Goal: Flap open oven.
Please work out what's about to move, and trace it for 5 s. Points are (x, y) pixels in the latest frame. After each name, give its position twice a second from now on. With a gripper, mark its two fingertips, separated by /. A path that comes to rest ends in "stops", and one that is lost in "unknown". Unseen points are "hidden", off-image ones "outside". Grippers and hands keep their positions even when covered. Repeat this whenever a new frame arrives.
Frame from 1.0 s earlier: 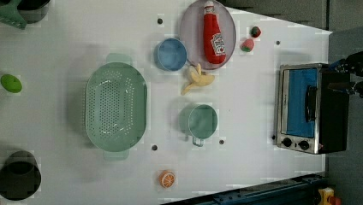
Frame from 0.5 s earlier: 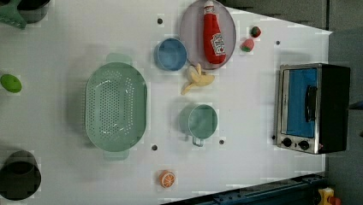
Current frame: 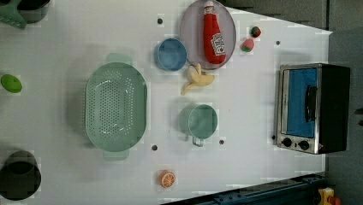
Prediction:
blue oven door with black handle: (301, 103) (301, 103) (301, 103) (301, 103) (301, 103) (301, 103) (293, 103) (285, 102) (277, 102) (270, 101) (270, 101)
robot gripper: outside (333, 125)/(336, 122) (329, 120)/(332, 116) (321, 117)/(324, 114) (315, 112)/(318, 109) (309, 108)/(312, 105) (293, 106)/(297, 104) (277, 104)/(281, 102) (262, 103)/(266, 102) (250, 103)/(255, 101) (245, 91)/(249, 88)

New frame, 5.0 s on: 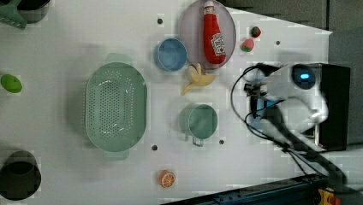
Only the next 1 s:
robot gripper: (245, 91)/(249, 87) (291, 82)/(296, 78) (319, 105)/(320, 99)

